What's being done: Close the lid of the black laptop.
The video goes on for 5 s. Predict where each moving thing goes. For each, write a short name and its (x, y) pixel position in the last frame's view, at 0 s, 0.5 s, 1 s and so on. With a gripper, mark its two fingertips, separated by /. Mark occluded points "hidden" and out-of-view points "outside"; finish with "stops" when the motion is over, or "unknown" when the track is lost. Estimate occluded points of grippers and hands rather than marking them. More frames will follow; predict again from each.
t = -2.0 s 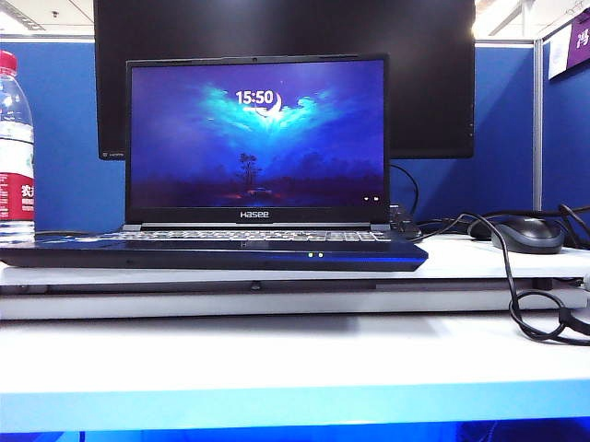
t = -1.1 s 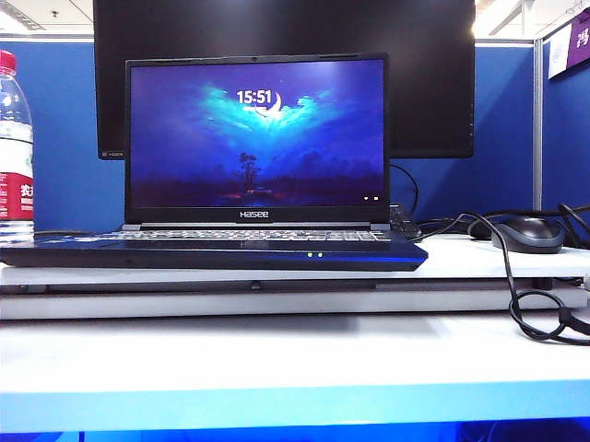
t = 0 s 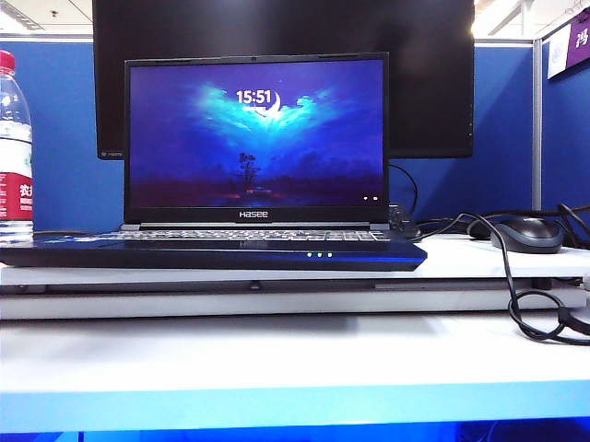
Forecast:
black laptop: (247, 169) (247, 169) (247, 169) (247, 169) (247, 169) (246, 168) (244, 166) (236, 160) (232, 159) (231, 162) (230, 167)
robot's left gripper: outside (130, 113)/(130, 113) (158, 321)/(158, 321) (192, 272)/(192, 272) stops
robot's right gripper: outside outside (438, 72)/(438, 72) (411, 79)/(411, 79) (388, 68)/(388, 68) (381, 59)/(381, 59) (373, 82)/(373, 82) (328, 69)/(328, 69) (328, 84)/(328, 84) (334, 105)/(334, 105) (344, 128)/(344, 128)

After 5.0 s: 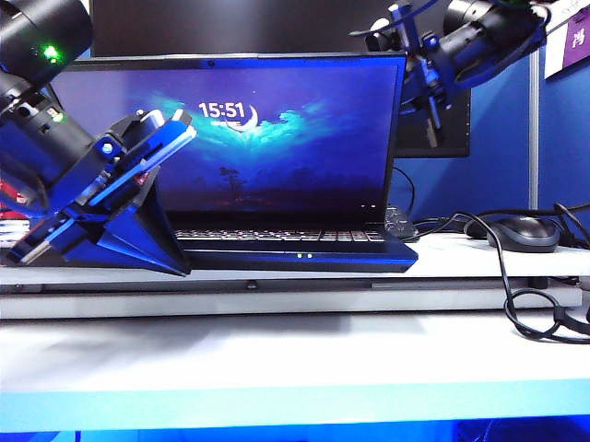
black laptop: (230, 167) (228, 169) (226, 176) (225, 182) (224, 183) (224, 182) (224, 182) (224, 182) (221, 193) (219, 204) (215, 234)
robot's left gripper: (190, 275)/(190, 275) (190, 274)/(190, 274) (190, 274)/(190, 274) (191, 274)/(191, 274) (232, 241)/(232, 241) (268, 83)/(268, 83) outside (212, 90)/(212, 90) (185, 133)/(185, 133) (177, 157)/(177, 157) (169, 184)/(169, 184)
robot's right gripper: (344, 128)/(344, 128) (348, 109)/(348, 109) (329, 112)/(329, 112) (317, 116)/(317, 116) (308, 117)/(308, 117) (307, 116)/(307, 116) (307, 116)/(307, 116) (307, 116)/(307, 116) (294, 114)/(294, 114) (295, 132)/(295, 132) (310, 197)/(310, 197)

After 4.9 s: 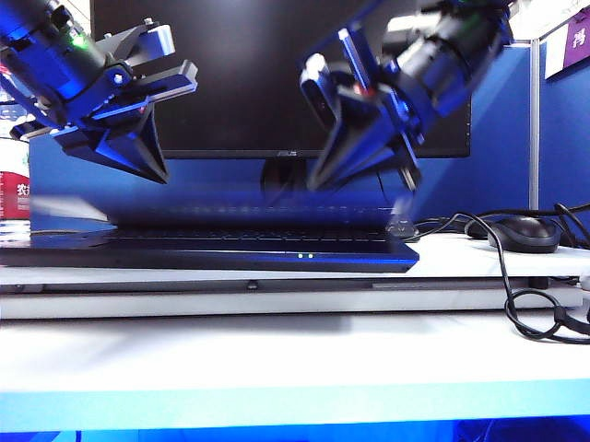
black laptop: (215, 232) (213, 245) stops
robot's left gripper: (169, 182)/(169, 182) (164, 195)/(164, 195) outside outside outside outside outside outside outside outside outside
robot's right gripper: (308, 191)/(308, 191) (306, 195)/(306, 195) (321, 6)/(321, 6) outside outside outside outside outside stops

